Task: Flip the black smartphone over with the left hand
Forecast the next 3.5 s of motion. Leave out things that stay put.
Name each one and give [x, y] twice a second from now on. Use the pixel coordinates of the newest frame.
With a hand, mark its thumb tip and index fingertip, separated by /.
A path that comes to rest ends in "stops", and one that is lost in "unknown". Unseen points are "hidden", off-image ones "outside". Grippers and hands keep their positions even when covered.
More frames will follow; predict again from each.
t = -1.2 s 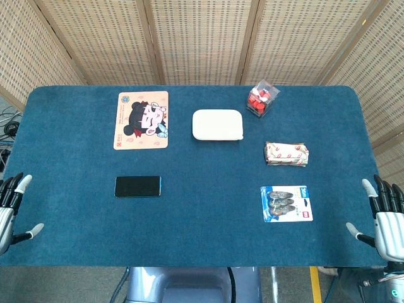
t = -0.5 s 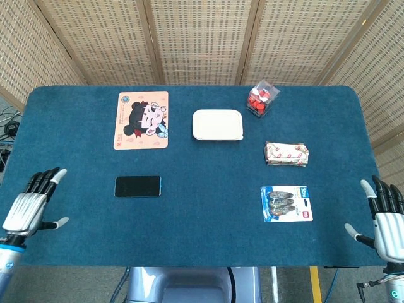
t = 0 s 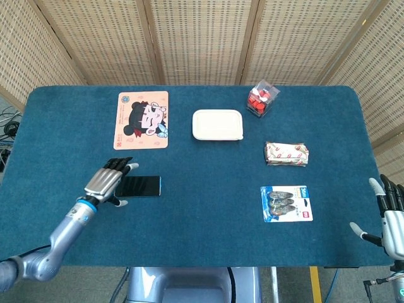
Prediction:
black smartphone with blue back: [138, 186] [138, 186] [138, 186] [147, 187] [165, 188] [169, 188] [149, 191] [140, 195]
left hand: [127, 203]/[138, 165] [150, 200]/[159, 174] [153, 198]/[160, 175] [160, 199]/[167, 175] [175, 201]/[182, 174] [170, 200]/[175, 171] [142, 201]/[141, 162] [119, 200]/[114, 152]

